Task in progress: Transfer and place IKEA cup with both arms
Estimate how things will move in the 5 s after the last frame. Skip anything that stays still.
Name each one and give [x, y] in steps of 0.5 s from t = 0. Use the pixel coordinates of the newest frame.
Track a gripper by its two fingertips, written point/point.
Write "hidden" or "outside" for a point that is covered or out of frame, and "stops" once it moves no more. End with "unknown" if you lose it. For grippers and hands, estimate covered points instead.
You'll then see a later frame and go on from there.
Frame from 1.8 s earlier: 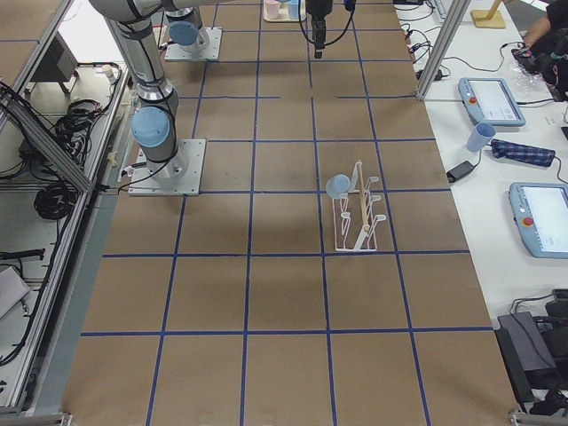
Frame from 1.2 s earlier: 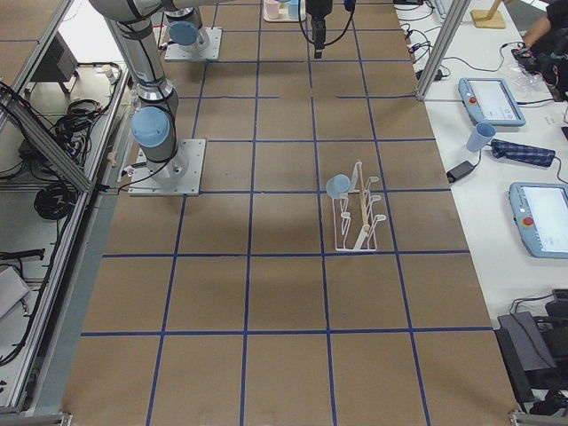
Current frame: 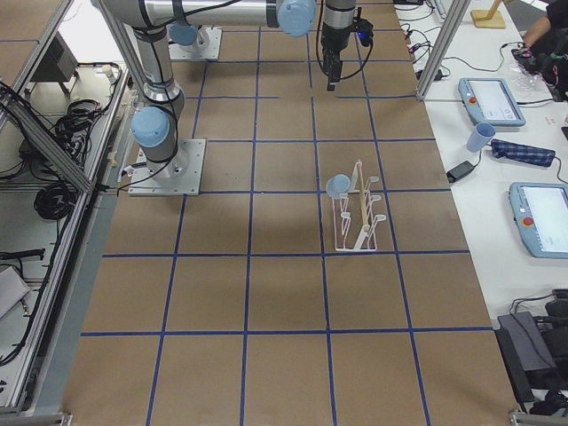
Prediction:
robot's right gripper: [326, 72]/[330, 90] [327, 101]/[338, 120] [323, 131]/[341, 148] [317, 158]/[340, 173] [324, 168]/[349, 180] [327, 171]/[351, 182] [327, 174]/[351, 185] [327, 176]/[351, 188] [327, 177]/[351, 189] stops

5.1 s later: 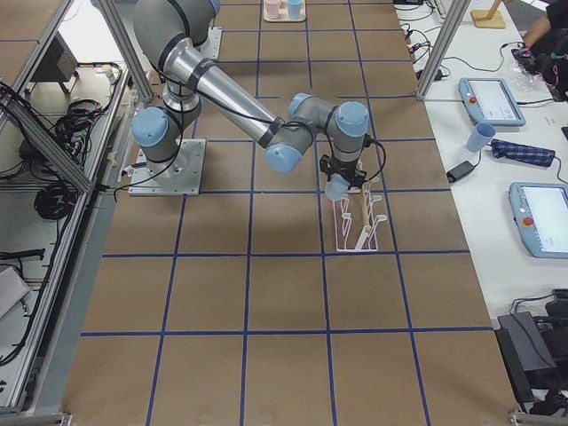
light blue cup: [336, 187] [338, 188] [339, 187] [335, 176] [329, 161] [318, 122] [306, 83] hidden hidden hidden hidden
robot's left gripper: outside outside outside outside outside outside outside outside [307, 6]/outside [305, 11]/outside [304, 13]/outside
robot's right gripper: [330, 180]/[349, 189] [331, 180]/[349, 189] [333, 180]/[351, 188] [329, 172]/[348, 181] [323, 153]/[342, 163] [308, 112]/[324, 126] [306, 69]/[313, 89] [301, 48]/[300, 70] [295, 27]/[288, 48] [292, 8]/[286, 29] [289, 4]/[287, 26]

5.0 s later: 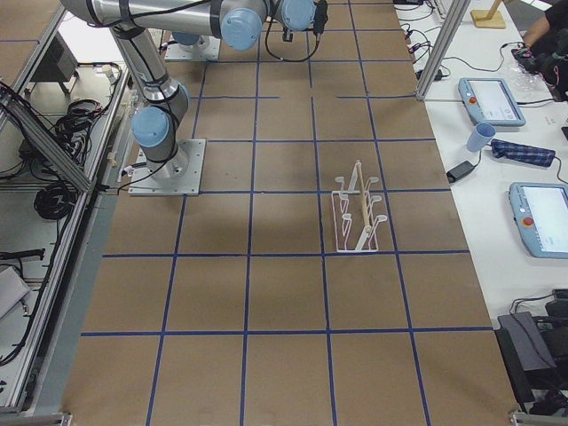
robot's left gripper: [304, 12]/outside [299, 25]/[302, 1] [296, 29]/[298, 4] [290, 30]/[291, 5] [286, 28]/[285, 1] [288, 24]/outside [290, 21]/outside [289, 12]/[288, 2] [288, 9]/[288, 1] [288, 6]/[288, 4] [288, 8]/[288, 7]
robot's right gripper: [289, 4]/[287, 26] outside/[289, 21] outside/[290, 20] outside/[290, 17] outside/[291, 15] outside/[288, 15] outside/[286, 14] outside/[286, 13] outside/[286, 14] outside/[287, 18] outside/[289, 19]

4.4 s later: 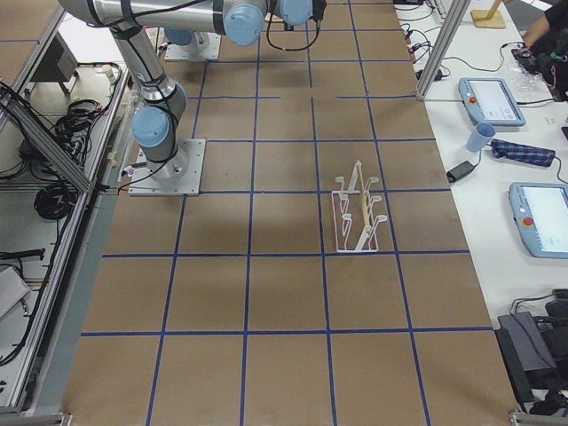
robot's left gripper: [288, 7]/[288, 4] [288, 7]/[288, 6] [289, 18]/[289, 17] [298, 33]/[298, 33] [307, 24]/[307, 24] outside outside outside outside outside outside
robot's right gripper: outside/[287, 18] outside/[288, 18] outside/[292, 26] [291, 30]/[290, 57] [294, 56]/[293, 79] [303, 61]/[303, 80] [312, 53]/[315, 71] [304, 54]/[307, 72] [299, 50]/[301, 68] [310, 50]/[313, 68] [311, 51]/[314, 69]

